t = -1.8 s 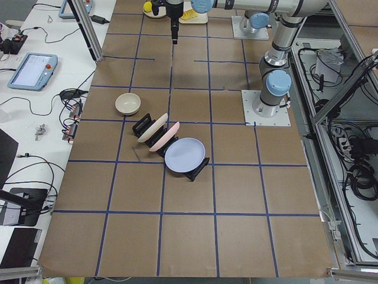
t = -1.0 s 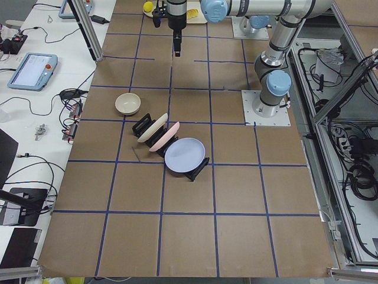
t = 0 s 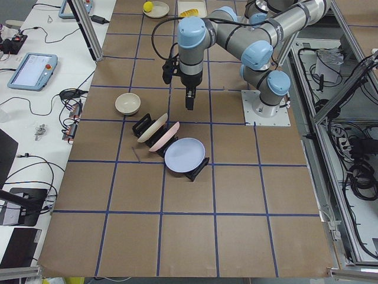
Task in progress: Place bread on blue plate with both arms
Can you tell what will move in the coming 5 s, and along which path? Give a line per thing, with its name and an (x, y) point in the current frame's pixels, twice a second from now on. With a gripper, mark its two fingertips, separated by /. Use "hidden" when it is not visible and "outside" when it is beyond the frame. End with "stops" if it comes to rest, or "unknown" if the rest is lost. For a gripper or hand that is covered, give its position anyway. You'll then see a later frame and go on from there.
blue plate: (185, 155) (185, 155) (185, 155) (185, 155) (185, 155) (185, 155) (184, 154) (184, 130) (184, 104) (185, 79) (183, 64)
robot's left gripper: (190, 109)/(192, 92) (187, 148)/(190, 128) (180, 171)/(183, 151) (176, 177)/(180, 159) (177, 177)/(180, 160) (178, 171)/(179, 166) (175, 169)/(176, 168) (179, 156)/(179, 154) (180, 128)/(181, 127) (169, 90)/(169, 89) (170, 68)/(170, 67)
robot's right gripper: outside outside outside outside (201, 3)/outside (200, 10)/(193, 5) (200, 13)/(193, 8) (197, 13)/(190, 8) (195, 14)/(190, 10) (195, 10)/(194, 10) (197, 3)/(196, 2)

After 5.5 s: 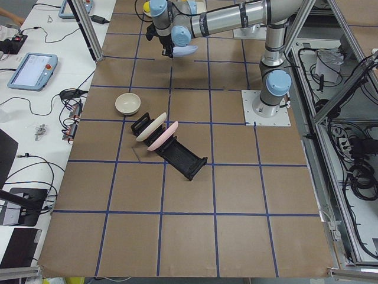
blue plate: (182, 51) (180, 52) (175, 56) (175, 58) (176, 61) stops
yellow bread: hidden (190, 2) (191, 9) (187, 20) (182, 32) (179, 44) (177, 56) (177, 60) stops
robot's left gripper: (172, 58)/(172, 57) (172, 60)/(172, 59) (168, 57)/(169, 55) (163, 60)/(167, 50) (169, 59)/(173, 47) (179, 52)/(182, 40) (178, 48)/(180, 36) (177, 51)/(178, 39) (176, 50)/(178, 38) (174, 48)/(177, 37) (174, 45)/(176, 33)
robot's right gripper: outside outside (196, 8)/(195, 8) (193, 18)/(193, 17) (187, 31)/(186, 30) (181, 48)/(181, 47) (177, 51)/(176, 45) (175, 39)/(173, 28) (184, 9)/(181, 0) outside outside

